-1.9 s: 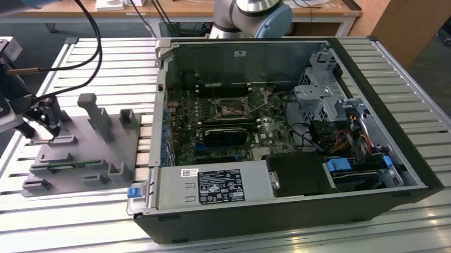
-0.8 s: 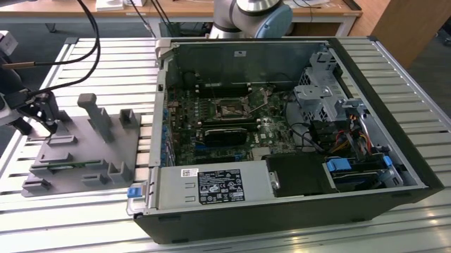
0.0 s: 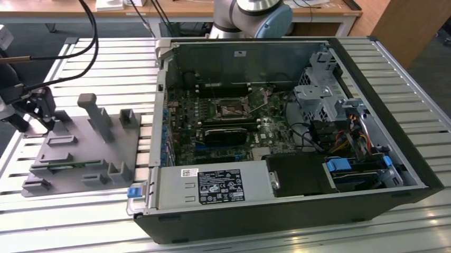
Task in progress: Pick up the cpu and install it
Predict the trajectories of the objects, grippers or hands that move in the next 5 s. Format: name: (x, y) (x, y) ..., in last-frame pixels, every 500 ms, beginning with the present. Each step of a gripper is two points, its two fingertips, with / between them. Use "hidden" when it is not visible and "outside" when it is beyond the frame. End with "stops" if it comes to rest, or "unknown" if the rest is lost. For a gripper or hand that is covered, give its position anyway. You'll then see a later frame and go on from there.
silver square CPU chip: (35, 127) (33, 125) (31, 123) (28, 121) (25, 118) (23, 115) (20, 113) (17, 110) (14, 107) (11, 104) (7, 101)
gripper: (55, 144)/(33, 146) (54, 142)/(31, 144) (51, 140)/(29, 142) (49, 137)/(26, 139) (47, 134)/(23, 137) (45, 132)/(21, 134) (42, 130)/(18, 132) (40, 128)/(16, 130) (38, 125)/(13, 127) (35, 123)/(10, 125) (33, 120)/(7, 122)

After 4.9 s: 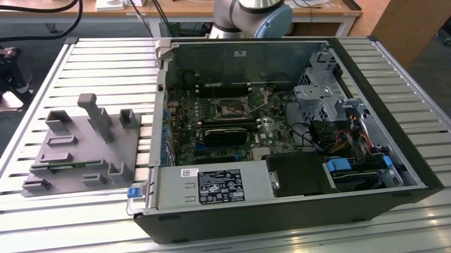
silver square CPU chip: (8, 102) (5, 98) (2, 94) (0, 89) (0, 84) (0, 78) (0, 75) (0, 73) (1, 71) (4, 71) (13, 71)
gripper: (33, 121)/(8, 123) (30, 118)/(4, 120) (27, 114)/(0, 116) (22, 110)/outside (17, 104)/outside (11, 98)/outside (7, 94)/outside (10, 94)/outside (22, 93)/outside (29, 93)/outside (39, 93)/(10, 95)

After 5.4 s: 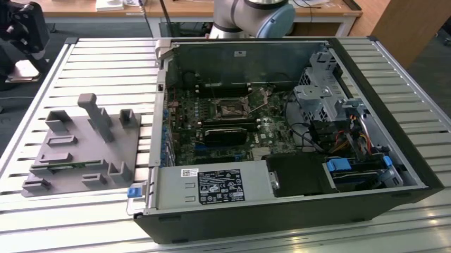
silver square CPU chip: (23, 71) (28, 71) (33, 71) (38, 70) (42, 70) (45, 70) (49, 70) (52, 69) (56, 69) (60, 69) (64, 69)
gripper: (48, 93)/(20, 94) (53, 92)/(25, 94) (58, 91)/(30, 93) (62, 91)/(34, 93) (65, 91)/(37, 93) (68, 91)/(40, 92) (71, 90)/(44, 92) (75, 90)/(47, 92) (78, 90)/(51, 92) (83, 90)/(55, 91) (86, 89)/(59, 91)

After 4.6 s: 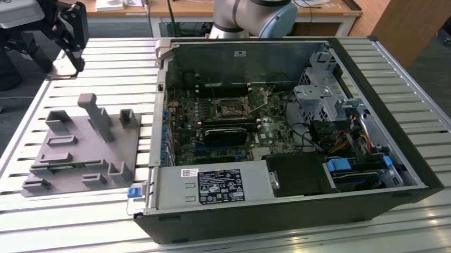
silver square CPU chip: (61, 69) (65, 68) (69, 68) (72, 68) (76, 68) (80, 68) (85, 68) (89, 68) (94, 68) (99, 67) (102, 67)
gripper: (83, 90)/(56, 91) (87, 89)/(60, 91) (90, 89)/(63, 91) (93, 89)/(66, 91) (96, 89)/(69, 90) (100, 88)/(73, 90) (105, 88)/(78, 90) (109, 88)/(82, 89) (114, 87)/(87, 89) (118, 87)/(91, 89) (122, 87)/(95, 89)

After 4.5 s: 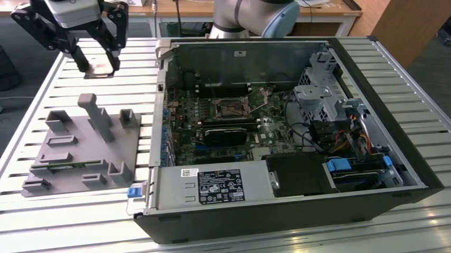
silver square CPU chip: (99, 67) (102, 67) (105, 67) (109, 67) (112, 67) (116, 67) (119, 67) (123, 67) (126, 67) (128, 67) (131, 66)
gripper: (118, 87)/(91, 89) (122, 87)/(95, 89) (125, 87)/(98, 88) (127, 86)/(101, 88) (130, 86)/(104, 88) (134, 86)/(107, 88) (137, 86)/(110, 88) (140, 86)/(113, 87) (142, 85)/(116, 87) (145, 85)/(119, 87) (147, 85)/(121, 87)

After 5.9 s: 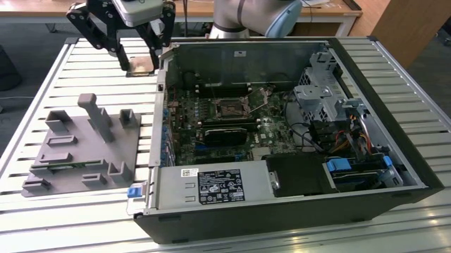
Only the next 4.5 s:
silver square CPU chip: (140, 65) (148, 65) (154, 64) (159, 64) (165, 62) (170, 60) (175, 57) (182, 54) (189, 51) (199, 49)
gripper: (155, 84)/(129, 86) (164, 83)/(138, 85) (170, 82)/(145, 84) (174, 81)/(149, 83) (180, 80)/(154, 82) (185, 77)/(160, 79) (187, 73)/(163, 75) (193, 69)/(169, 71) (202, 66)/(178, 67) (211, 64)/(188, 65)

